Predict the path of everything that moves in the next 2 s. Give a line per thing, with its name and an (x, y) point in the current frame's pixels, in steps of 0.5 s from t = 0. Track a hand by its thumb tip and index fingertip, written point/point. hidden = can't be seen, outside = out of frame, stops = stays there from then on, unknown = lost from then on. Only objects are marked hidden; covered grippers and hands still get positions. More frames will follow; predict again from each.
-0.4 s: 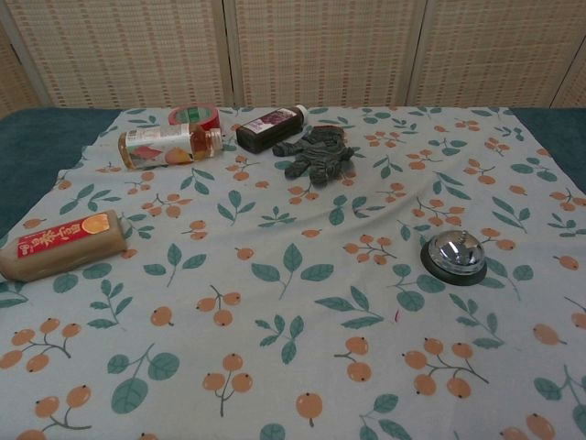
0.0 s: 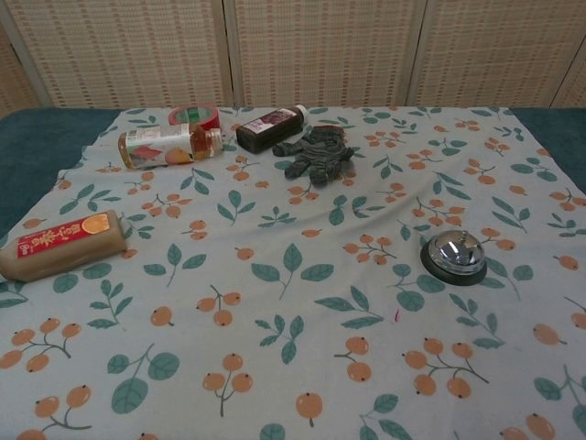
right hand: outside (581, 278)/(471, 198) (520, 278)/(431, 215) (524, 277)/(472, 213) (584, 275)/(569, 193)

